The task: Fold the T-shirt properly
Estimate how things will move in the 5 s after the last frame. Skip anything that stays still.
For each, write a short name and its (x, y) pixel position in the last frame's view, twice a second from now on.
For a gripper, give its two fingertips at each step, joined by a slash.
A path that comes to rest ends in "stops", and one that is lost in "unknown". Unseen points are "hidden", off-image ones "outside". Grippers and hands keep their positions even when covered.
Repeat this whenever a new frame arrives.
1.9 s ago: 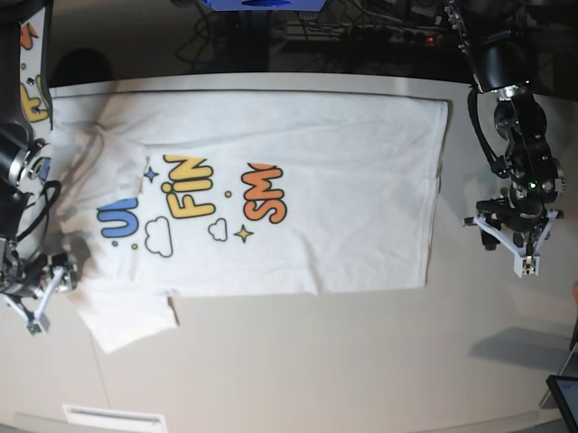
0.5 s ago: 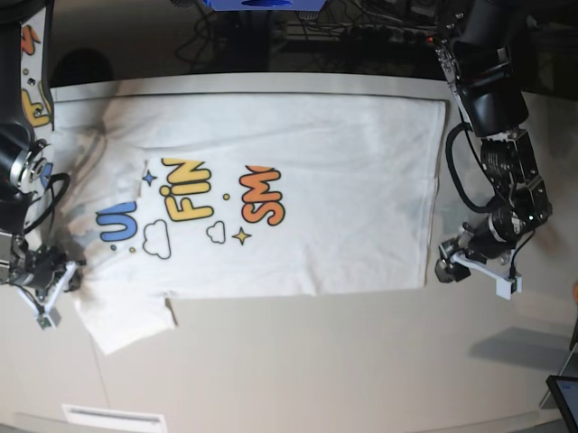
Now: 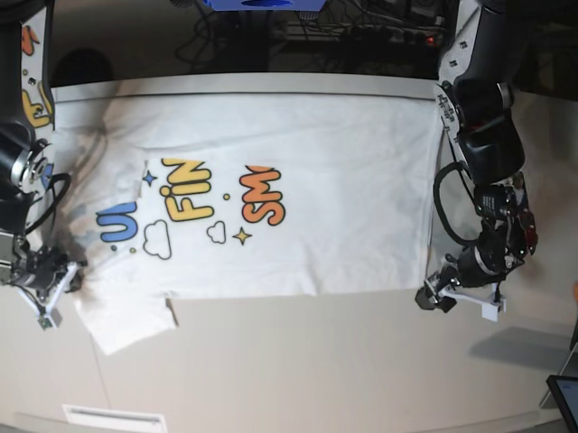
white printed T-shirt: (238, 200) (238, 200) (238, 200) (239, 201) (240, 203) (234, 198) (229, 187) (228, 178) stops
robot's left gripper: (440, 285)/(417, 302) (424, 282)/(396, 294) (404, 281)/(400, 282) (419, 270)/(418, 271) (431, 282)/(429, 283) (434, 264)/(432, 264) (429, 237)/(427, 237) (425, 206)/(423, 206) (406, 189)/(404, 188) stops
robot's right gripper: (78, 281)/(75, 282) (79, 281)/(76, 282) (79, 281)/(77, 282) (79, 284)/(77, 284) (81, 292)/(78, 293) (57, 288)/(54, 289) (34, 263)/(32, 264) (47, 239)/(44, 240) (35, 242)/(16, 247) (30, 277)/(10, 282) (93, 314)/(65, 319)

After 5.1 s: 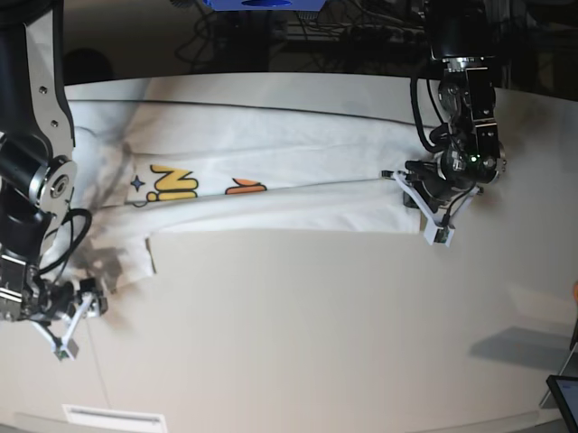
white printed T-shirt: (225, 176) (225, 175) (225, 173) (224, 171) (221, 168) (219, 167) (219, 165) (222, 161) (225, 157) stops
robot's left gripper: (406, 190)/(404, 190) (406, 191)/(404, 191) (405, 191)/(403, 191) (406, 188)/(405, 188) (408, 189)/(406, 188) (412, 188)/(410, 188) (420, 193)/(418, 193) (421, 182)/(419, 181) (428, 164)/(427, 163) (399, 155)/(387, 146) (422, 182)/(422, 181)
robot's right gripper: (101, 309)/(74, 314) (105, 290)/(78, 292) (88, 285)/(87, 285) (63, 265)/(61, 266) (44, 241)/(42, 242) (50, 195)/(48, 197) (47, 176)/(45, 177) (60, 163)/(58, 165) (70, 157)/(68, 158) (73, 156)/(71, 157) (82, 148)/(80, 149)

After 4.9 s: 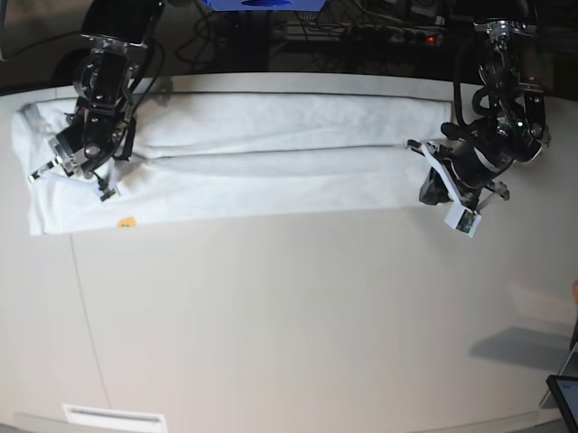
white printed T-shirt: (226, 156) (226, 156) (226, 156) (226, 156) (226, 156) (226, 155) (227, 153) (228, 152) (225, 157) (221, 167) (219, 207)
robot's left gripper: (419, 189)/(419, 189) (401, 170)/(401, 170) (396, 144)/(395, 144) (396, 159)/(396, 159) (407, 168)/(407, 168) (377, 132)/(377, 132) (405, 125)/(405, 125) (413, 140)/(413, 139) (394, 148)/(393, 148) (388, 150)/(388, 150) (389, 193)/(389, 193)
robot's right gripper: (82, 148)/(79, 149) (82, 148)/(80, 149) (82, 148)/(80, 149) (82, 149)/(80, 150) (83, 148)/(80, 149) (82, 148)/(80, 149) (82, 148)/(80, 149) (76, 147)/(53, 159) (93, 171)/(91, 172) (88, 173)/(85, 174) (87, 212)/(85, 213)

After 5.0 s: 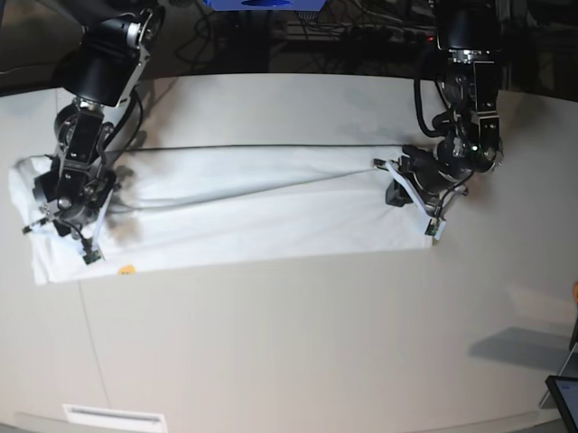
white printed T-shirt: (219, 207) (219, 204) (219, 204) (219, 204) (219, 204) (219, 204) (219, 204) (219, 204) (219, 204) (210, 208) (183, 208)
robot's left gripper: (389, 193)/(389, 193) (412, 233)/(412, 233) (505, 199)/(479, 197) (518, 183)/(497, 182) (519, 189)/(480, 187) (465, 210)/(439, 211) (440, 201)/(414, 202) (408, 211)/(382, 209) (392, 203)/(390, 203) (383, 220)/(381, 220) (308, 227)/(305, 226)
robot's right gripper: (87, 212)/(85, 213) (81, 212)/(79, 213) (78, 214)/(76, 215) (79, 203)/(77, 204) (80, 198)/(78, 199) (80, 195)/(78, 197) stops

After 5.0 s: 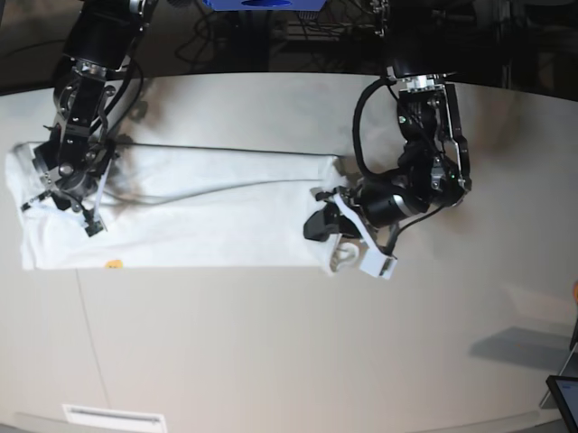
white printed T-shirt: (183, 208) (161, 208) (157, 208) (153, 208) stops
robot's left gripper: (308, 227)/(305, 226) (235, 228)/(233, 227) (225, 230)/(223, 229) (196, 226)/(194, 225) (196, 232)/(194, 231) (183, 229)/(181, 228) (157, 265)/(139, 251) (181, 246)/(170, 233) (222, 228)/(222, 228) (324, 246)/(324, 246) (233, 233)/(213, 221)

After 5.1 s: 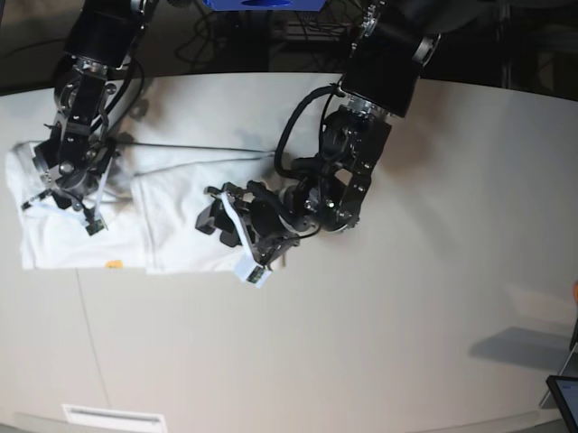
white printed T-shirt: (148, 208) (154, 207) (194, 204) (219, 203) (219, 203) (219, 203) (219, 203) (217, 202) (211, 201) (172, 197) (155, 213)
robot's left gripper: (221, 229)/(201, 216) (239, 194)/(221, 179) (289, 189)/(270, 174) (325, 214)/(304, 200) (424, 221)/(406, 215) (420, 204)/(419, 204) (374, 211)/(372, 211) (352, 208)/(350, 208) (334, 209)/(333, 209) (282, 194)/(280, 193) (269, 216)/(268, 215)
robot's right gripper: (83, 194)/(81, 195) (76, 203)/(66, 208) (31, 212)/(13, 214) (82, 196)/(47, 195) (90, 203)/(62, 201) (94, 195)/(66, 192) (104, 197)/(79, 193) (134, 196)/(109, 195) (147, 189)/(132, 190) (103, 190)/(101, 190) (80, 218)/(78, 218)

